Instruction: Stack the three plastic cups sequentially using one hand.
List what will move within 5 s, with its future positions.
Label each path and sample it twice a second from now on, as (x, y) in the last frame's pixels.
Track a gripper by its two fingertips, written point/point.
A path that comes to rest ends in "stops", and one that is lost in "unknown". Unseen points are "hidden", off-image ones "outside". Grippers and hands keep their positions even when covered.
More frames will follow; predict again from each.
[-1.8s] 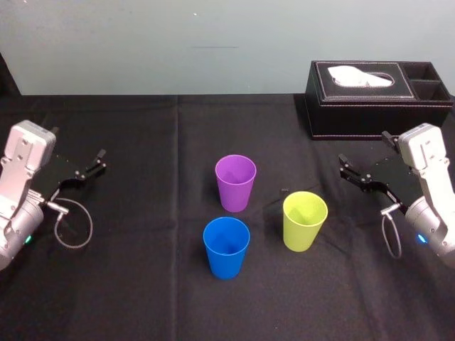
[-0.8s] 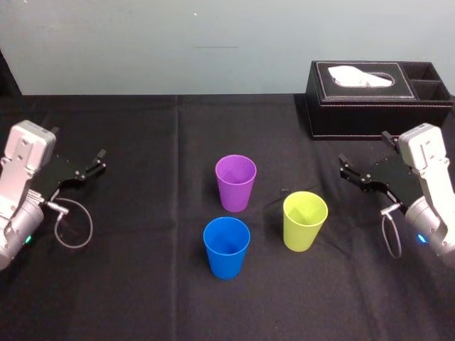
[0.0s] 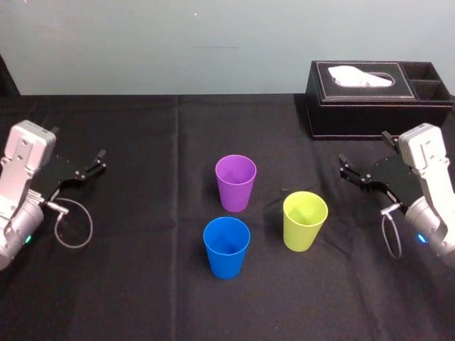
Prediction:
robot's right gripper: (342, 156)/(381, 136) (343, 163)/(382, 142) (348, 186)/(384, 159) (345, 219)/(376, 187) (325, 247)/(353, 213) (312, 249)/(340, 216) (304, 245)/(332, 213) (294, 233)/(322, 203) (288, 228)/(316, 200) (286, 227)/(314, 200) (289, 223)/(310, 202)

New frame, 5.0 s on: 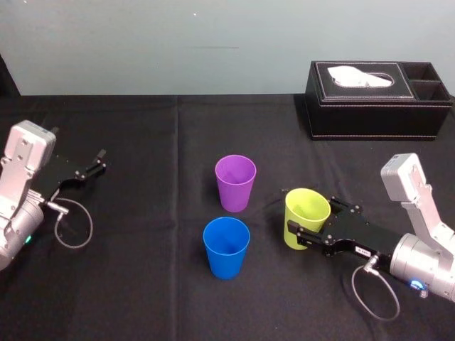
lime green plastic cup: (306, 218) (306, 218) (309, 192) (302, 163) (276, 146) (254, 143) (243, 147) (238, 151) (238, 154) (236, 167) (235, 177)
robot's right gripper: (289, 223)/(310, 202) (289, 223)/(310, 203) (297, 202)/(319, 183) (283, 167)/(306, 146) (256, 151)/(279, 128) (235, 150)/(257, 127) (224, 154)/(245, 131) (221, 161)/(242, 138) (222, 164)/(243, 141) (221, 166)/(246, 138) (220, 168)/(247, 137)

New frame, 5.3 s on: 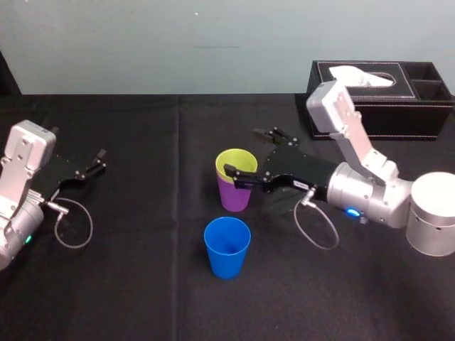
blue plastic cup: (227, 247) (227, 247) (227, 247) (227, 247) (227, 247) (227, 247) (227, 247) (227, 247) (227, 247) (239, 224) (256, 178)
robot's right gripper: (225, 167)/(254, 135) (251, 193)/(277, 157) (256, 245)/(278, 206) (244, 270)/(264, 228) (230, 272)/(249, 231) (218, 268)/(237, 228) (214, 266)/(234, 227) (216, 260)/(231, 230) (216, 259)/(231, 231) (227, 238)/(245, 212) (244, 186)/(265, 161)

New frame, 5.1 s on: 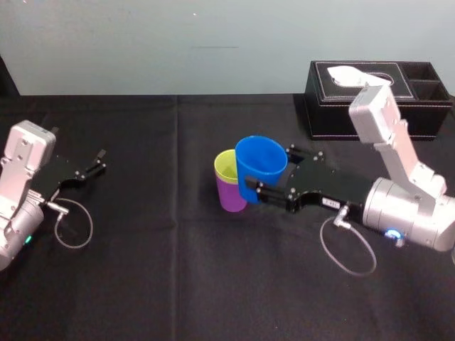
blue plastic cup: (259, 168) (253, 144) (240, 143) (238, 146) (236, 148) (236, 163) (235, 173) stops
robot's right gripper: (246, 178)/(267, 154) (240, 154)/(261, 130) (227, 153)/(248, 129) (224, 155)/(244, 132) (225, 157)/(245, 134) (222, 160)/(248, 130) (221, 161)/(249, 129) (221, 161)/(249, 129) (232, 152)/(262, 122) (282, 138)/(315, 113) (311, 151)/(344, 130)

